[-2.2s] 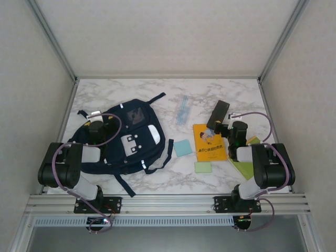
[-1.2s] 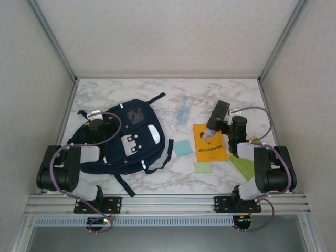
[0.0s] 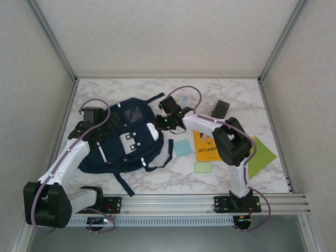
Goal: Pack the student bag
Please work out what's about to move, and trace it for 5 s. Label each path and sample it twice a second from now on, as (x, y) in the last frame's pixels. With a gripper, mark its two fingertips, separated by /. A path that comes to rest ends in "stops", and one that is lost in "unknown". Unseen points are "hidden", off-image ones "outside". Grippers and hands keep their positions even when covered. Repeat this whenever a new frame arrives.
navy backpack: (120, 138) (141, 127) (155, 119) (155, 119) (153, 117) (147, 112) (142, 110) (141, 109) (144, 106) (149, 101) (155, 96)
left gripper: (117, 124)/(120, 121) (123, 131)/(126, 128) (128, 136)/(130, 133) (130, 137)/(132, 134) (134, 136)/(136, 132) (143, 128)/(143, 124) (157, 135)/(158, 131) (160, 136)/(161, 134) (159, 131)/(160, 129) (161, 126)/(162, 124) (163, 120)/(164, 118)
right gripper: (156, 121)/(157, 125) (172, 106)/(173, 110) (184, 100)/(187, 105) (185, 115)/(193, 123) (184, 119)/(192, 128) (179, 102)/(181, 105) (175, 99)/(177, 102) (175, 100)/(177, 103) (178, 101)/(179, 104) (180, 102)/(182, 105) (183, 103)/(185, 106)

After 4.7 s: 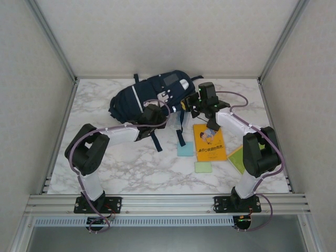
navy backpack: (151, 98) (158, 95) (161, 95) (163, 95) (164, 94) (165, 93) (167, 93) (169, 94) (168, 95) (167, 97) (168, 103)
left gripper: (162, 123)/(163, 121) (162, 119)/(163, 117) (156, 120)/(158, 118) (159, 119)/(160, 117) (161, 116)/(162, 114) (163, 112)/(164, 110) (164, 110)/(165, 108) (161, 113)/(162, 111) (153, 117)/(154, 115) (146, 122)/(147, 120) (156, 127)/(157, 125)
right gripper: (182, 102)/(183, 105) (185, 104)/(187, 107) (190, 102)/(192, 105) (192, 100)/(194, 103) (192, 99)/(194, 102) (193, 98)/(194, 101) (194, 97)/(196, 100) (197, 97)/(199, 100) (198, 94)/(200, 98) (197, 91)/(200, 97) (189, 97)/(200, 114)

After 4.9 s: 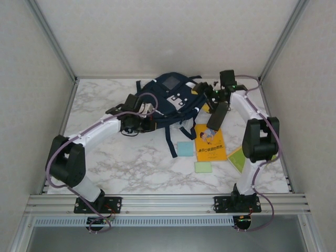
navy backpack: (169, 103) (168, 103) (167, 103) (159, 104) (151, 105) (143, 106) (143, 105) (143, 105) (142, 107) (140, 104) (136, 104)
left gripper: (155, 126)/(156, 124) (160, 130)/(161, 128) (158, 130)/(158, 128) (158, 128)/(158, 126) (158, 127)/(159, 125) (158, 126)/(159, 124) (157, 129)/(158, 127) (155, 132)/(156, 130) (129, 138)/(131, 137) (111, 129)/(114, 128) (100, 126)/(103, 125)
right gripper: (193, 91)/(204, 109) (173, 120)/(185, 137) (165, 123)/(169, 128) (166, 116)/(174, 121) (166, 109)/(179, 115) (167, 102)/(185, 109) (166, 112)/(177, 117) (166, 122)/(169, 125) (168, 122)/(170, 125) (165, 117)/(166, 120) (159, 119)/(161, 122)

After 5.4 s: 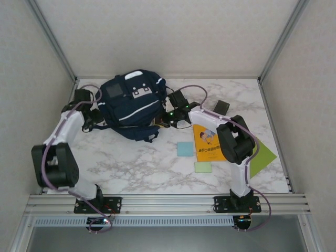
orange illustrated book: (209, 142) (209, 142) (209, 142) (209, 142) (203, 141) (201, 140) (203, 136) (205, 133) (208, 131) (209, 131) (210, 133)
black pencil case: (218, 116) (218, 116) (218, 116) (218, 116) (217, 115) (215, 114) (209, 111) (205, 109) stops
blue sticky note pad: (185, 149) (185, 149) (185, 149) (185, 149) (180, 147) stops
left gripper: (93, 127)/(96, 125) (125, 128)/(128, 127) (157, 130)/(160, 128) (190, 132)/(193, 129) (195, 135)/(200, 130) (196, 135)/(200, 129) (188, 136)/(199, 126) (186, 135)/(199, 122) (191, 132)/(201, 121) stops
right gripper: (154, 122)/(156, 125) (172, 128)/(179, 132) (190, 133)/(202, 140) (208, 139)/(225, 147) (207, 136)/(220, 145) (209, 135)/(215, 141) (207, 129)/(212, 133) (208, 124)/(212, 128) (211, 121)/(215, 125) (213, 122)/(218, 128) (215, 128)/(223, 139)

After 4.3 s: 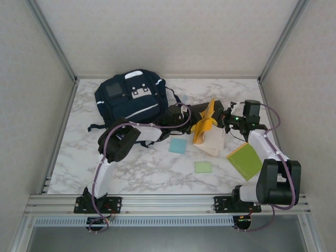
orange illustrated book: (208, 130) (210, 132) (211, 135) (212, 137) (213, 133) (213, 126) (212, 119) (209, 113) (209, 109) (214, 108) (216, 110)
left gripper: (192, 131)/(202, 121) (193, 132)/(202, 122) (194, 133)/(201, 124) (195, 133)/(201, 124) (196, 129)/(202, 120) (196, 122)/(201, 114) (195, 116)/(200, 108) (191, 113)/(196, 106) (185, 112)/(192, 105) (165, 115)/(177, 108) (148, 119)/(157, 117)
right gripper: (212, 120)/(216, 124) (214, 126)/(221, 134) (217, 132)/(226, 145) (218, 136)/(229, 154) (214, 134)/(226, 154) (213, 129)/(223, 149) (213, 124)/(221, 143) (215, 119)/(221, 133) (219, 119)/(222, 124) (222, 115)/(225, 121) (223, 116)/(226, 122)

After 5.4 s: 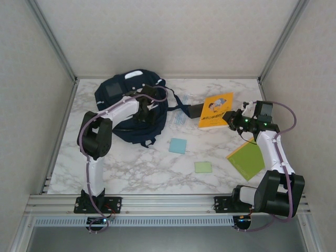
navy backpack: (132, 106) (132, 106) (132, 105) (141, 106) (139, 104) (140, 105) (141, 105) (140, 107) (138, 111) (136, 114) (135, 115)
orange illustrated book: (216, 110) (216, 112) (216, 109) (196, 108) (171, 108) (145, 104) (140, 103) hidden hidden hidden hidden
left gripper: (145, 121)/(154, 120) (144, 118)/(148, 118) (141, 109)/(144, 108) (143, 87)/(145, 85) (143, 86)/(145, 83) (145, 88)/(147, 86) (144, 88)/(146, 86) (142, 91)/(144, 89) (140, 97)/(142, 95) (137, 102)/(140, 100) (155, 104)/(158, 101)
right gripper: (223, 117)/(226, 123) (223, 118)/(226, 124) (223, 115)/(226, 121) (207, 112)/(211, 118) (183, 109)/(186, 114) (160, 105)/(163, 109) (156, 100)/(162, 108) (175, 109)/(184, 121) (208, 128)/(217, 141) (240, 146)/(251, 162) (245, 150)/(256, 166)

